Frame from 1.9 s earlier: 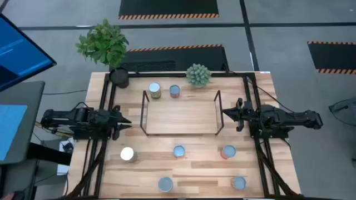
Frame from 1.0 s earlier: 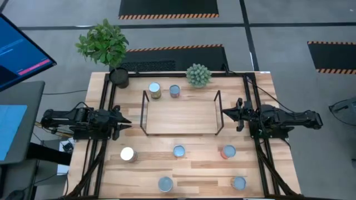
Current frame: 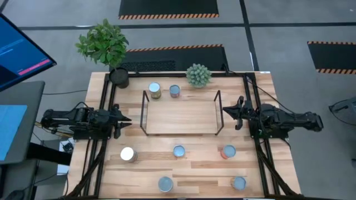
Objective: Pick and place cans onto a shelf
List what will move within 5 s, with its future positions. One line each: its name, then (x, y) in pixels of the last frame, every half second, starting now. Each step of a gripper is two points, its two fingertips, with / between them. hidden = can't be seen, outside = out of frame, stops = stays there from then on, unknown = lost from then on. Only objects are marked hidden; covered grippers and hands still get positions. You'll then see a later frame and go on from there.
robot's left gripper: (132, 121)/(132, 124) (132, 119)/(132, 122) (132, 119)/(132, 122) (125, 96)/(127, 97) (126, 98)/(128, 99) (134, 117)/(134, 120) (133, 109)/(132, 112) (136, 111)/(136, 113) stops

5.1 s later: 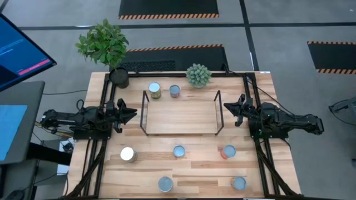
robot's left gripper: (137, 111)/(137, 113) (136, 109)/(135, 111) (134, 105)/(134, 108) (130, 100)/(130, 102) (124, 93)/(124, 96) (128, 90)/(129, 93) (130, 92)/(131, 95) stops
robot's right gripper: (224, 105)/(224, 104) (226, 102)/(226, 101) (226, 102)/(226, 101) (226, 102)/(226, 101) (226, 101)/(226, 100) (236, 94)/(236, 93) (236, 87)/(236, 85) (201, 75)/(202, 74) (179, 71)/(180, 70) (166, 82)/(167, 82) (171, 93)/(172, 92)

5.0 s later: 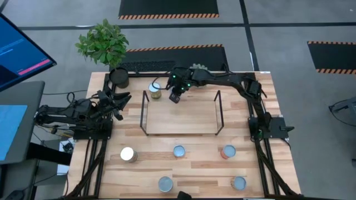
small pink can: (175, 91) (175, 91) (175, 91) (175, 91) (175, 91) (175, 91) hidden hidden hidden (197, 118) hidden
robot's right gripper: (171, 93)/(172, 92) (171, 95)/(172, 91) (172, 95)/(173, 90) (173, 96)/(174, 92) (174, 96)/(176, 92) (179, 93)/(180, 90) (177, 92)/(177, 92) (180, 93)/(180, 93) (194, 110)/(194, 110) (197, 115)/(197, 115) (201, 111)/(201, 111)

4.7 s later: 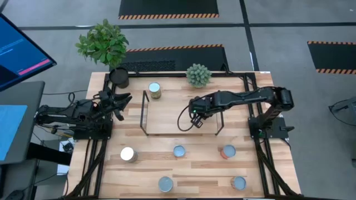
small pink can: (197, 118) hidden hidden hidden hidden hidden hidden hidden hidden (192, 107) (192, 107)
robot's right gripper: (200, 114)/(200, 114) (200, 110)/(201, 109) (197, 111)/(198, 110) (194, 110)/(195, 109) (191, 112)/(192, 111) (189, 111)/(190, 109) (187, 113)/(189, 109) (188, 112)/(191, 108) (196, 124)/(200, 121) (206, 146)/(209, 143) (224, 150)/(229, 150)

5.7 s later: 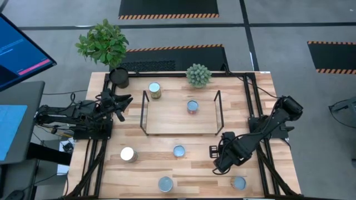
red and orange can: hidden hidden hidden (211, 152) (187, 122) (171, 98) (165, 97) (167, 107) (172, 110) (175, 109) (177, 108)
robot's right gripper: (222, 151)/(227, 150) (222, 153)/(226, 152) (224, 154)/(226, 154) (214, 157)/(214, 157) (189, 123)/(189, 123) (171, 94)/(171, 94) (167, 95)/(167, 95) (167, 107)/(167, 107) (173, 110)/(173, 110) (175, 107)/(175, 107) (175, 108)/(176, 107)

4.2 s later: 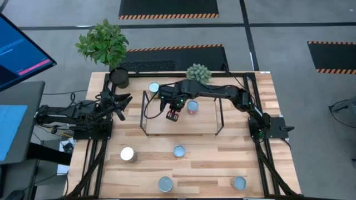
robot's left gripper: (131, 94)/(133, 97) (131, 94)/(132, 96) (131, 94)/(132, 96) (131, 94)/(132, 97) (131, 95)/(133, 97) (131, 94)/(133, 97) (131, 94)/(133, 97) (134, 110)/(134, 112) (123, 128)/(123, 128) (112, 145)/(112, 145) (116, 157)/(116, 157)
robot's right gripper: (174, 109)/(174, 109) (175, 108)/(176, 108) (175, 108)/(176, 107) (175, 108)/(175, 107) (173, 109)/(174, 106) (163, 103)/(163, 100) (161, 93)/(161, 90) (156, 77)/(157, 74) (163, 82)/(164, 80) (165, 84)/(166, 81) (167, 84)/(168, 81)

